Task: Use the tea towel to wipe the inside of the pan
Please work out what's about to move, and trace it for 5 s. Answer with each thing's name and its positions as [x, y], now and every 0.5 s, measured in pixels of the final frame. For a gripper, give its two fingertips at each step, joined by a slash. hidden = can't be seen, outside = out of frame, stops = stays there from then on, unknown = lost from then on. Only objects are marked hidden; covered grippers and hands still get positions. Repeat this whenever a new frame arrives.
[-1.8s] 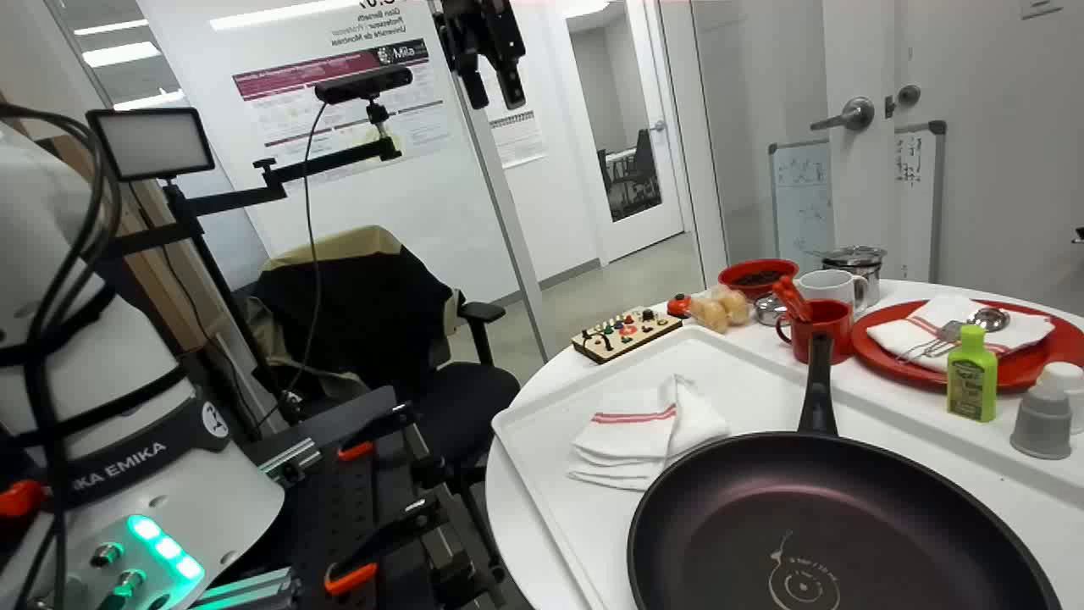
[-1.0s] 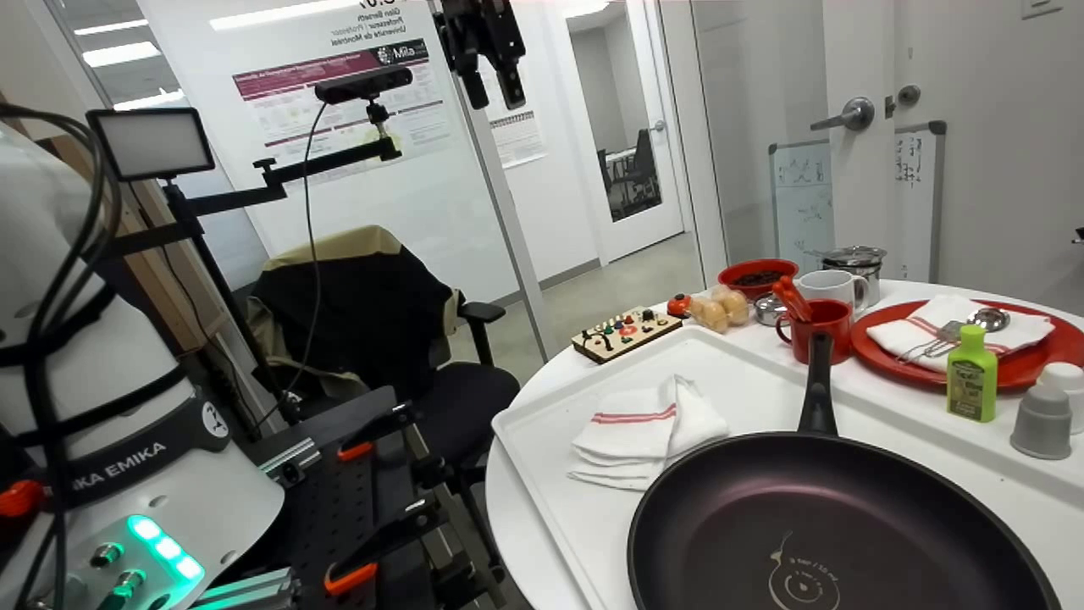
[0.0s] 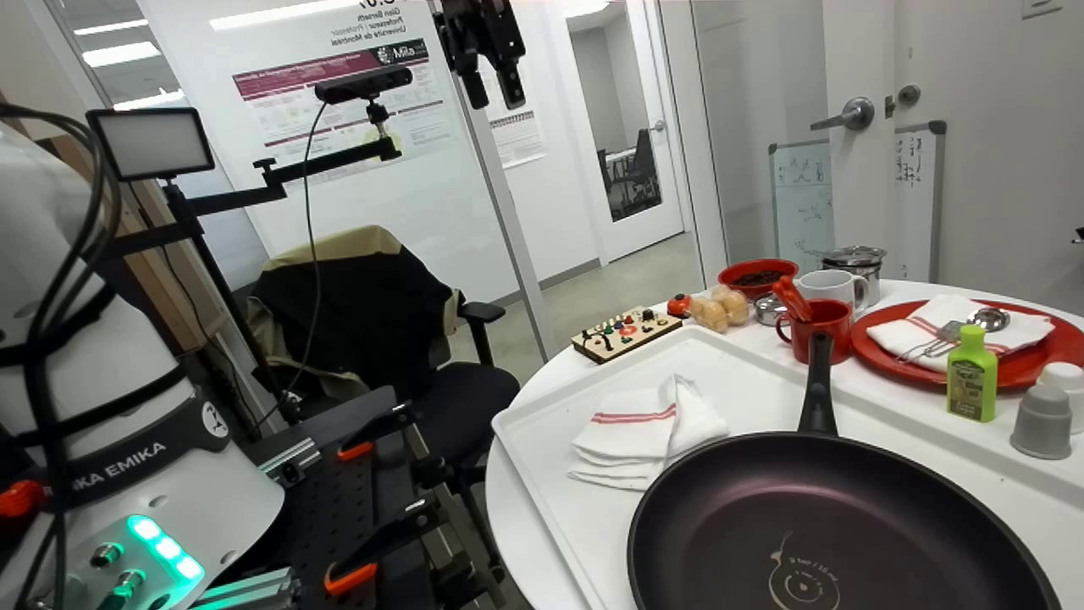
gripper: [520, 107]/[486, 108] [520, 107]/[486, 108] [520, 107]/[486, 108] [520, 106]/[487, 107] [532, 118]/[496, 119] [571, 142]/[532, 144] [612, 161]/[568, 167] [643, 200]/[596, 206] [682, 229]/[629, 232] [686, 285]/[628, 285] [706, 316]/[638, 320]

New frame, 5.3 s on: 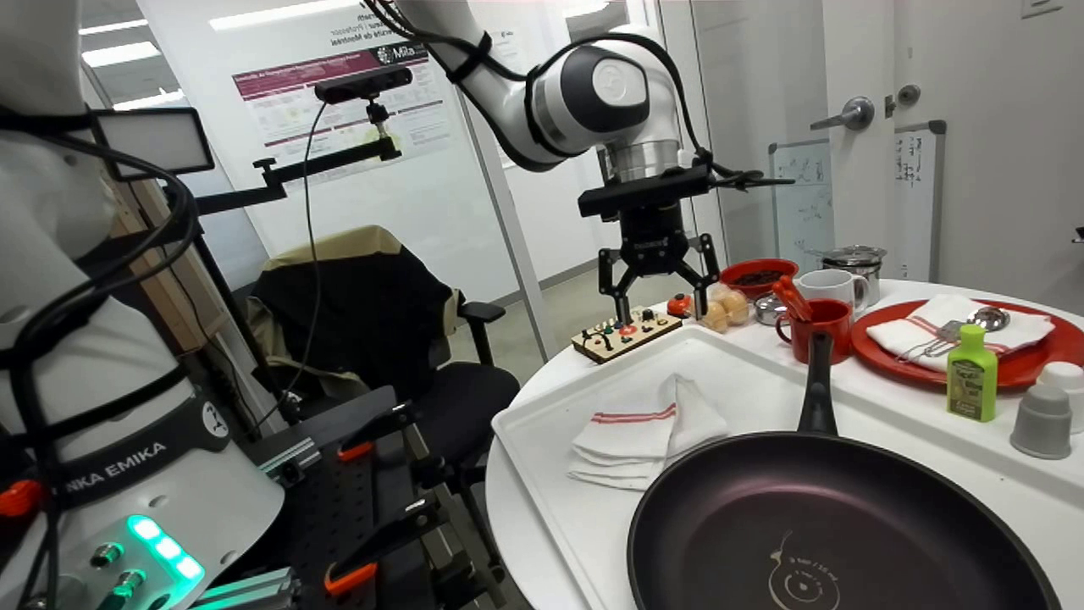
gripper: [700, 320]/[633, 326] [699, 312]/[635, 322] [719, 335]/[655, 344] [731, 344]/[668, 352] [732, 343]/[669, 351] [720, 351]/[659, 358] [712, 376]/[652, 380] [717, 412]/[658, 412] [707, 423]/[661, 423] [693, 419]/[680, 419] [695, 411]/[686, 412]

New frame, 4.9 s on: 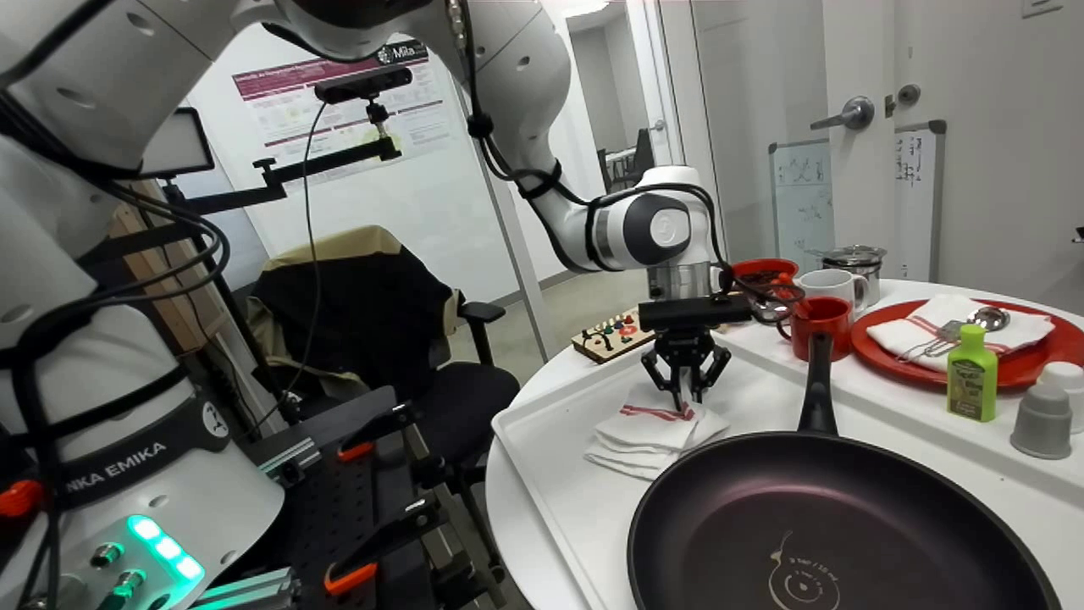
white tea towel with red stripes: [655, 429] [673, 419] [698, 416] [721, 415] [720, 442] [733, 476] [760, 497] [789, 517] [800, 510] [833, 526] [882, 559]
gripper: [694, 413]/[685, 413] [700, 387]/[690, 388] [712, 367]/[701, 368] [759, 372]/[747, 371] [762, 404]/[750, 401] [786, 454]/[773, 448] [825, 503]/[812, 494] [821, 495]/[808, 487] [815, 483]/[803, 476] [849, 494]/[837, 487] [939, 551]/[926, 541]

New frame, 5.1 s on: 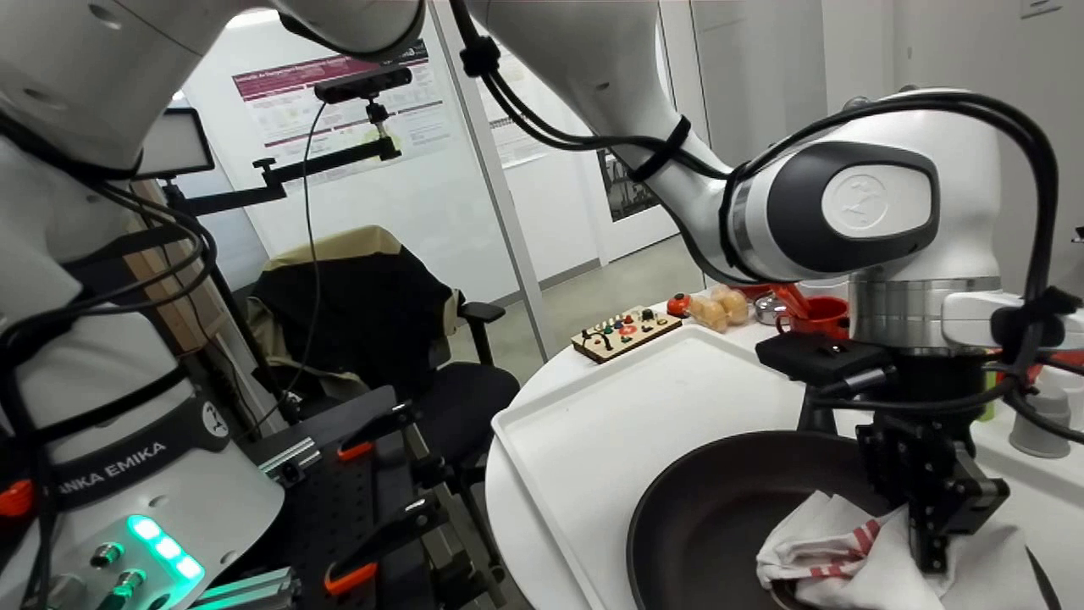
white tea towel with red stripes: [894, 568] [802, 584] [774, 558] [811, 542] [858, 529] [898, 575] [918, 598] [898, 580] [846, 535] [792, 492] [738, 505]
black frying pan: [835, 542] [835, 542] [835, 542] [835, 542] [835, 542] [835, 542] [835, 542] [830, 539] [820, 531] [807, 523] [773, 520]
gripper: [931, 572]/[919, 561] [827, 598]/[816, 591] [782, 544]/[770, 541] [785, 505]/[773, 503] [865, 503]/[851, 501] [960, 567]/[940, 562] outside [961, 603]/[941, 595] [914, 538]/[896, 534] [807, 467]/[793, 466] [739, 468]/[728, 467]

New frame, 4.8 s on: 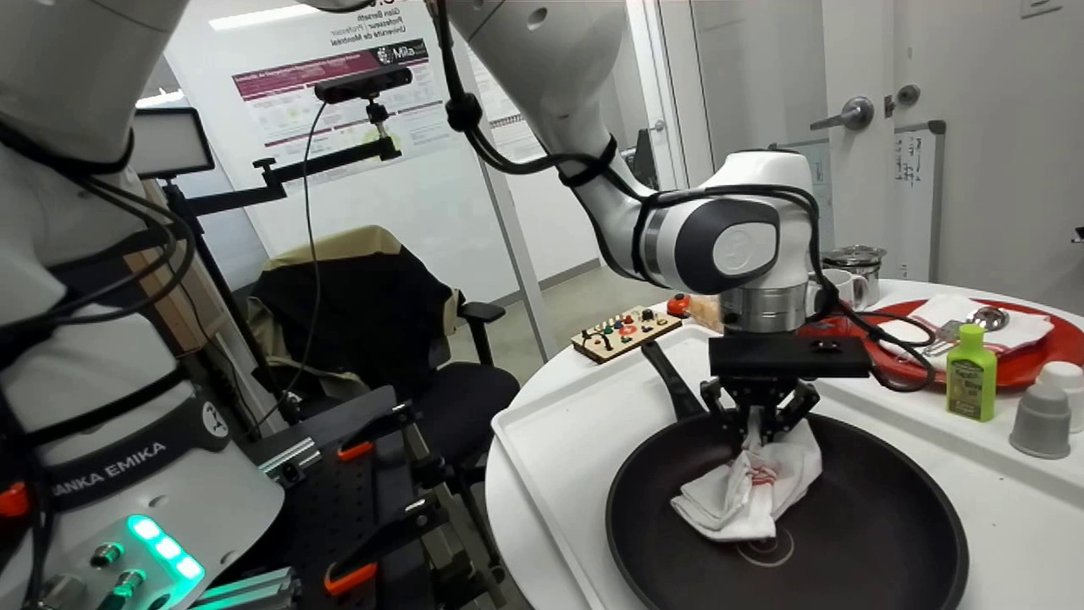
white tea towel with red stripes: [750, 483] [720, 539] [732, 581] [792, 566] [803, 518] [733, 493] [698, 500] [759, 497] [823, 527] [839, 555] [789, 515]
black frying pan: [779, 513] [764, 530] [759, 535] [760, 535] [772, 529] [767, 528] stops
gripper: [762, 458]/[750, 458] [731, 504]/[718, 501] [756, 563]/[741, 557] [820, 553]/[804, 546] [828, 499]/[814, 496] [750, 467]/[738, 466] [715, 472]/[704, 471] [765, 457]/[752, 457] [865, 474]/[849, 473] [871, 518]/[853, 518] [811, 455]/[796, 457]

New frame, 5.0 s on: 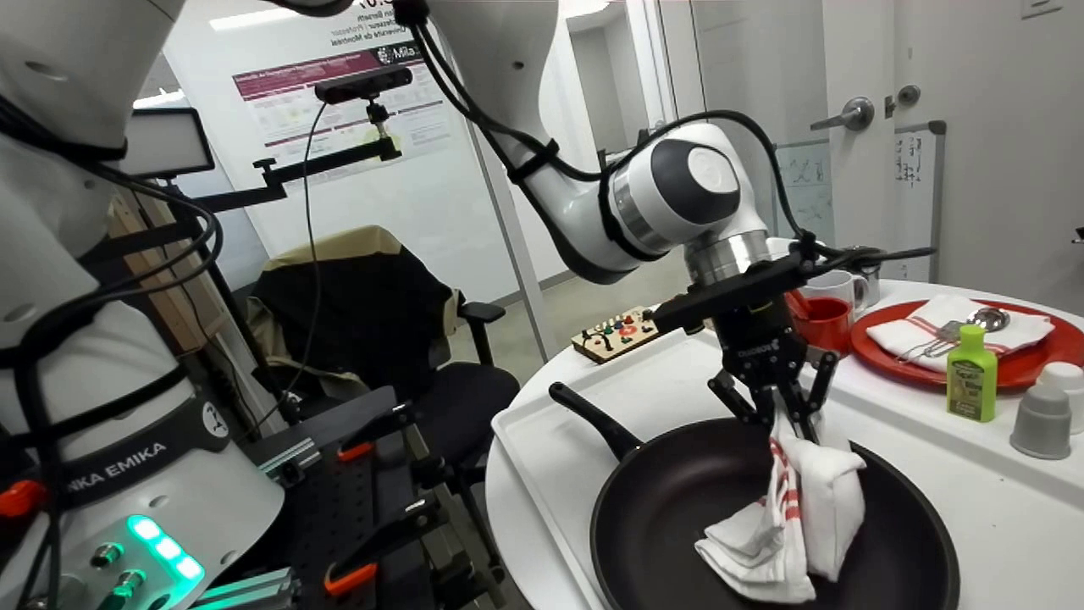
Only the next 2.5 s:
white tea towel with red stripes: [789, 515] [744, 440] [700, 398] [656, 364] [636, 352] [647, 364]
gripper: [811, 455]/[796, 457] [746, 382]/[734, 385] [662, 337]/[653, 341] [624, 307]/[616, 310] [631, 298]/[623, 301] [653, 297]/[620, 305]

